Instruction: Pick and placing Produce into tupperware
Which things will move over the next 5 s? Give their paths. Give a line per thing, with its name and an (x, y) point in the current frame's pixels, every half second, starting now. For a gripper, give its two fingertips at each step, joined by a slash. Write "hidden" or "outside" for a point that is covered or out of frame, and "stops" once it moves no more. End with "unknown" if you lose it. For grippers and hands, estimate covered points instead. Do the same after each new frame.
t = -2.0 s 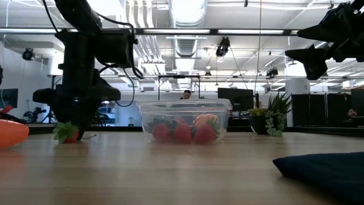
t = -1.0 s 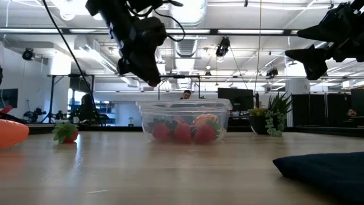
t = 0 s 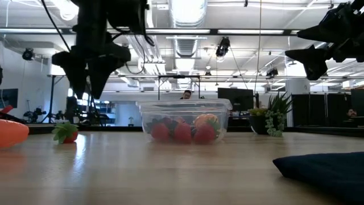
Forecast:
red strawberry with green leaves: (67, 133) (67, 133) (66, 133) (72, 129) (100, 111) (170, 81) (197, 121) stops
robot's left gripper: (83, 96)/(97, 95) (67, 113)/(83, 112) (55, 128)/(72, 127) (59, 135)/(71, 134) (104, 113)/(110, 110) (168, 82)/(169, 79) (161, 88)/(165, 83) (44, 89)/(58, 81) (2, 108)/(19, 99) outside outside

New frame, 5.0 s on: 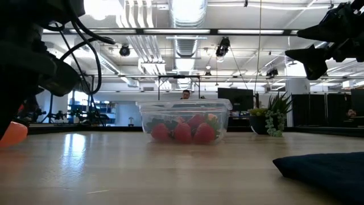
orange toy carrot: (3, 134) (16, 117) (162, 36) (189, 89) (192, 113) stops
robot's left gripper: outside (11, 121)/(16, 116) (169, 37)/(175, 29) (193, 60)/(209, 45) outside outside (104, 14)/outside (95, 37)/(79, 17) (95, 51)/(80, 34) (96, 59)/(82, 43) (97, 66)/(83, 51)

